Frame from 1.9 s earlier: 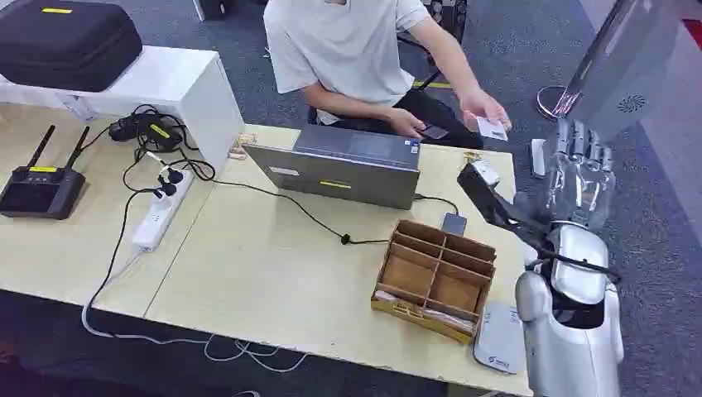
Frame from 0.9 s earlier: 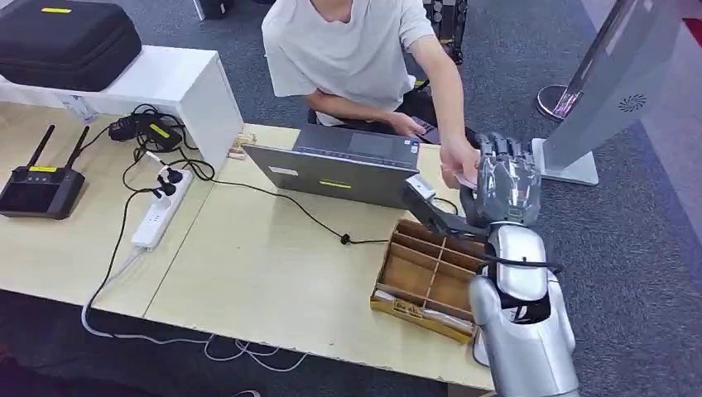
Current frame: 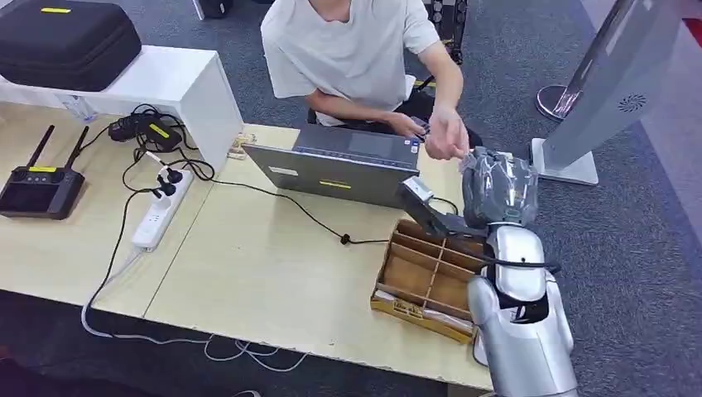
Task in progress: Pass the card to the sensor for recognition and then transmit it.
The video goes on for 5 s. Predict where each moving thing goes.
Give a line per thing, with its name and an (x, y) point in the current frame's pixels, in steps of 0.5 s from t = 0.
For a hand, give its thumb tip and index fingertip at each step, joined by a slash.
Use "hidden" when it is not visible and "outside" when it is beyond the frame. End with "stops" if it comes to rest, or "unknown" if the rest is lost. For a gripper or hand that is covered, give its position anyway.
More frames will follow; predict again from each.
white ID card: (473, 163) (516, 211) (559, 259) (590, 299) (537, 320) (519, 329) (520, 302) (520, 182) (460, 144) (454, 145) (443, 156)
robot hand: (468, 171)/(477, 151) (511, 217)/(525, 200) (553, 264)/(572, 249) (584, 302)/(605, 290) (536, 323)/(548, 310) (517, 333)/(526, 319) (516, 307)/(527, 293) (514, 191)/(530, 174) (452, 160)/(462, 133) (423, 187)/(430, 131) (431, 218)/(448, 145)
human hand on the left: (424, 130)/(420, 138) (417, 131)/(413, 139) (410, 132)/(405, 139) (405, 133)/(399, 139) stops
human hand on the right: (452, 150)/(464, 154) (411, 125)/(415, 130) (370, 99)/(366, 107) (338, 79)/(329, 89) (334, 75)/(325, 86) (333, 73)/(324, 86) (405, 84)/(403, 96) (506, 144)/(507, 166) (476, 131)/(470, 151) (453, 141)/(462, 148) (439, 148)/(451, 154)

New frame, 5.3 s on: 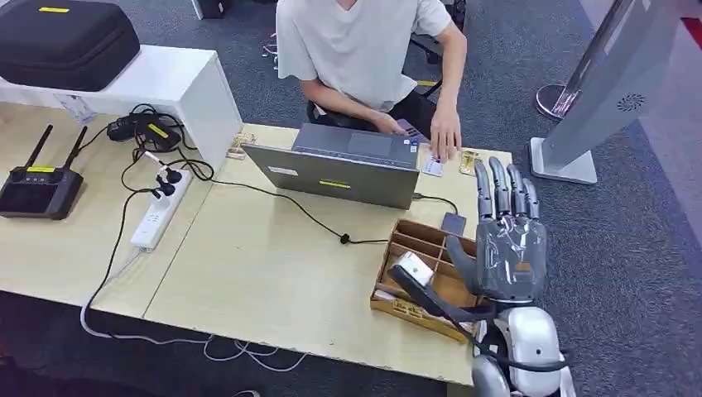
robot hand: (451, 238)/(479, 161) (460, 302)/(492, 232) (421, 362)/(439, 292) (402, 373)/(414, 304) (398, 352)/(410, 288) (394, 350)/(406, 286) (393, 351)/(404, 287) (394, 350)/(406, 287) (392, 347)/(405, 282) (399, 336)/(408, 291) (406, 321)/(408, 305)
human hand on the right: (434, 150)/(443, 160) (426, 134)/(440, 152) (426, 138)/(440, 153) stops

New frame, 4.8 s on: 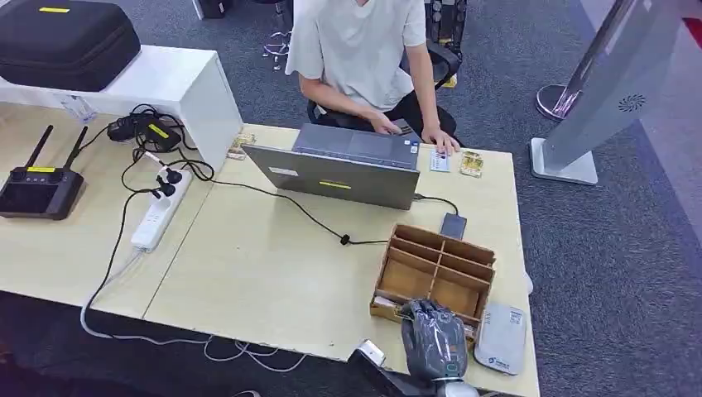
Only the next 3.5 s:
gold card: (407, 313) (410, 306) (422, 258) (452, 185) (471, 156) (483, 143) (474, 160) (474, 163)
robot hand: (406, 322)/(407, 306) (408, 313)/(412, 296) (421, 267)/(429, 246) (452, 195)/(465, 172) (472, 173)/(490, 144) (483, 197)/(511, 134) (601, 202)/(647, 175) outside
human hand on the right: (429, 140)/(440, 152) (429, 139)/(441, 150) (435, 137)/(445, 149) (460, 142)/(454, 162) (472, 149)/(466, 168) (477, 141)/(490, 139) (477, 148)/(487, 154) (460, 160)/(483, 172)

